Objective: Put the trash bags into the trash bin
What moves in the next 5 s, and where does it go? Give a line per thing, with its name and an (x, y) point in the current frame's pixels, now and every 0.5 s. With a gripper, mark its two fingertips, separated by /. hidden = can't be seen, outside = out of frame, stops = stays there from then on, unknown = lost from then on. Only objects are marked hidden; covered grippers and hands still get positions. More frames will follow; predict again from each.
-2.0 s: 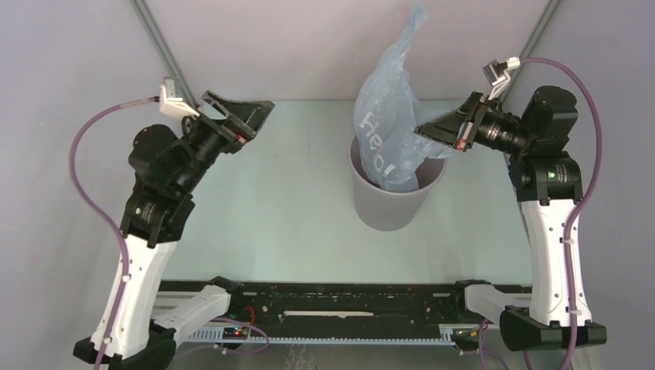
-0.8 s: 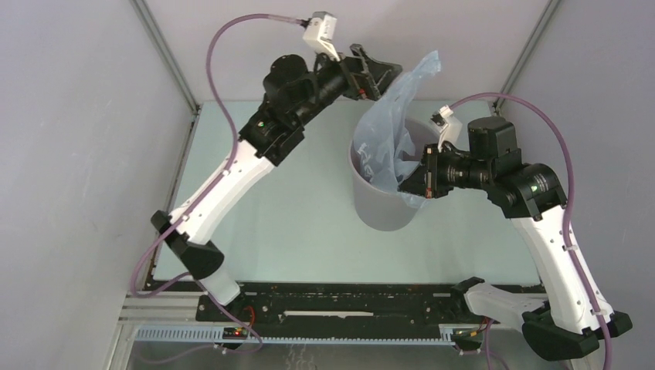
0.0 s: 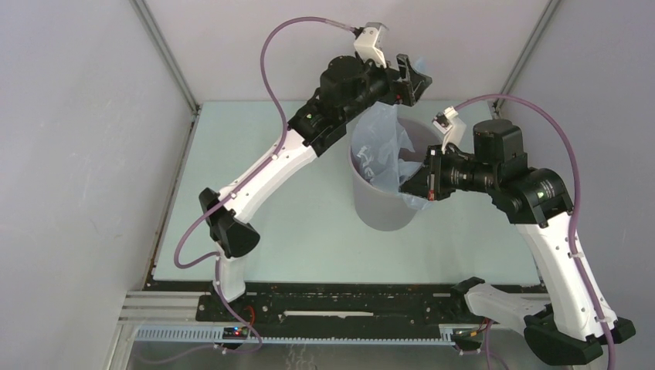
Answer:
robot's left gripper: (402, 73)/(430, 79) (391, 60)/(423, 62) (402, 68)/(428, 71) (385, 61)/(385, 61) (344, 95)/(344, 95) (340, 114)/(340, 114) (339, 140)/(343, 138) (346, 137)/(346, 137) (353, 145)/(353, 145) (347, 142)/(347, 142) (347, 145)/(347, 145)
robot's right gripper: (400, 188)/(400, 188) (398, 188)/(398, 188) (396, 187)/(396, 187) (413, 181)/(413, 181) (436, 158)/(437, 158) (430, 162)/(452, 169) (434, 164)/(454, 171) (445, 168)/(446, 169) (437, 173)/(447, 176) (431, 148)/(458, 153) (451, 132)/(485, 131)

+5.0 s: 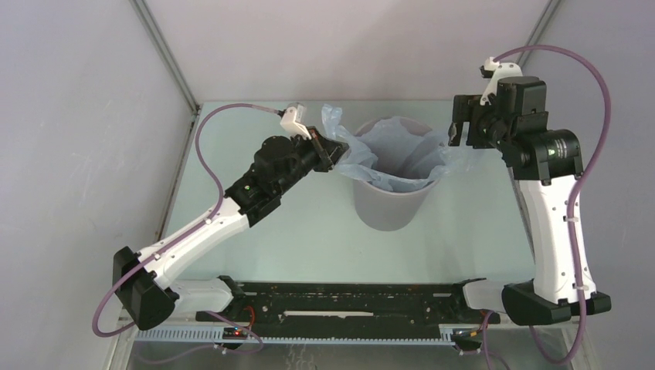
robot's left gripper: (347, 145)/(347, 145) (349, 147)/(349, 147) (349, 150)/(349, 150) (336, 160)/(348, 159) (288, 119)/(318, 116) (337, 106)/(368, 112) (333, 139)/(360, 147) (333, 146)/(348, 151) (333, 152)/(333, 152) (341, 136)/(341, 136) (344, 123)/(344, 123)
robot's right gripper: (451, 131)/(486, 130) (422, 138)/(448, 123) (427, 147)/(449, 124) (432, 134)/(433, 133) (428, 141)/(428, 141) (428, 145)/(428, 145) (428, 149)/(428, 149) (434, 145)/(434, 145) (435, 136)/(435, 136) (440, 131)/(440, 131) (444, 127)/(444, 127)

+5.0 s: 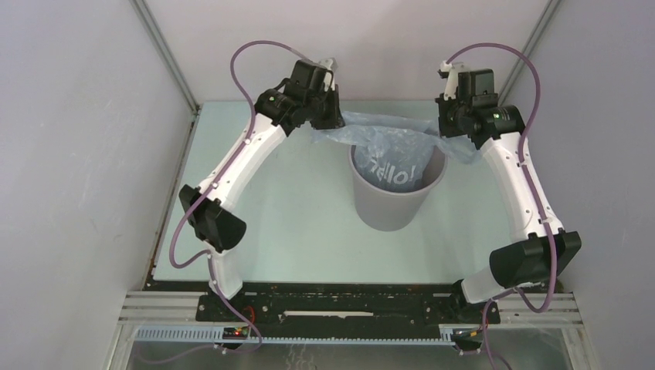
translucent blue trash bag: (394, 148) (393, 146) (392, 156) (392, 162) (387, 155) stops
robot's left gripper: (344, 124)/(344, 124) (343, 119)/(343, 119) (336, 146)/(337, 146) (331, 160)/(334, 159) (332, 151)/(334, 150) (334, 125)/(344, 124) (339, 123)/(343, 122) (340, 122)/(340, 122) (338, 121)/(338, 121) (330, 116)/(330, 116) (326, 156)/(326, 156)
robot's right gripper: (444, 127)/(444, 127) (444, 129)/(444, 129) (443, 146)/(447, 146) (443, 161)/(445, 161) (438, 154)/(446, 155) (430, 131)/(448, 131) (427, 131)/(441, 132) (431, 135)/(447, 136) (435, 134)/(435, 134) (429, 125)/(429, 125) (426, 139)/(426, 139)

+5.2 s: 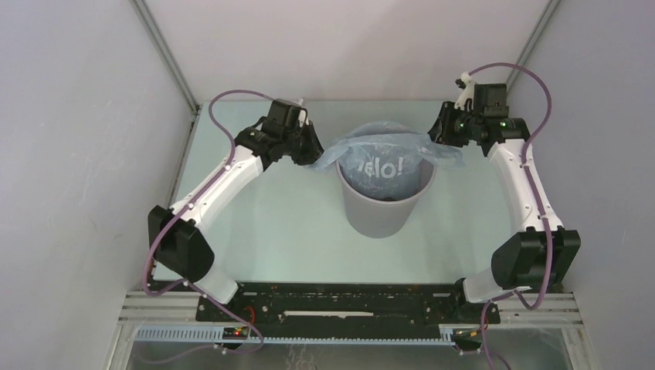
robot's left gripper: (326, 159)/(327, 158) (325, 162)/(327, 162) (327, 161)/(328, 160) (327, 161)/(329, 160) (327, 163)/(328, 162) (326, 167)/(328, 167) (326, 167)/(328, 167) (313, 167)/(336, 160) (280, 166)/(300, 146) (318, 195)/(320, 173) (326, 182)/(326, 180)
robot's right gripper: (427, 137)/(436, 139) (441, 130)/(470, 142) (436, 161)/(449, 191) (426, 148)/(429, 174) (441, 167)/(441, 167) (441, 192)/(441, 192) (434, 197)/(434, 197) (431, 201)/(431, 201) (427, 200)/(427, 200) stops

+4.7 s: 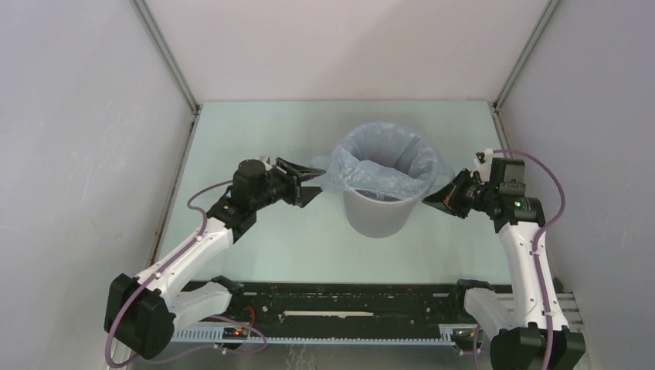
robot's left gripper: (323, 187)/(324, 172) (324, 188)/(324, 188) (323, 203)/(323, 203) (327, 213)/(327, 213) (331, 210)/(332, 210) (333, 210)/(334, 209) (336, 210)/(336, 209) (340, 208)/(340, 207) stops
robot's right gripper: (425, 200)/(425, 200) (425, 202)/(425, 202) (427, 206)/(427, 206) (426, 206)/(426, 206) (431, 195)/(445, 205) (444, 173)/(459, 182) (433, 176)/(433, 176) (417, 188)/(417, 189) (433, 175)/(443, 187) (405, 127)/(433, 128) (373, 191)/(388, 188)

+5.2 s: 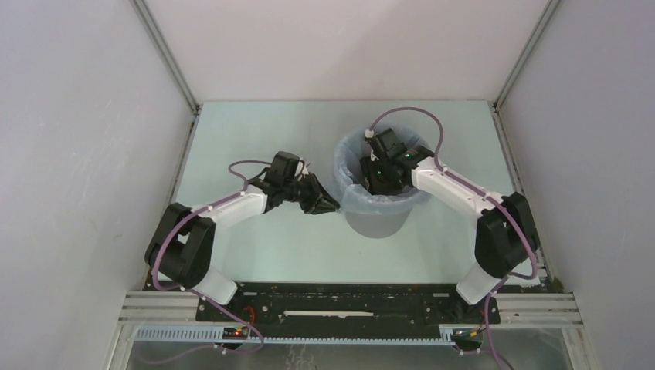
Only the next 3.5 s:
robot's left gripper: (338, 209)/(340, 207) (338, 209)/(340, 207) (339, 207)/(341, 205) (337, 208)/(341, 204) (315, 208)/(333, 194) (247, 149)/(269, 145) (122, 117)/(155, 118) unknown
robot's right gripper: (367, 193)/(381, 190) (363, 199)/(376, 197) (359, 200)/(376, 198) (363, 176)/(380, 175) (401, 134)/(429, 136) (478, 135)/(512, 135) (502, 141)/(535, 140) unknown

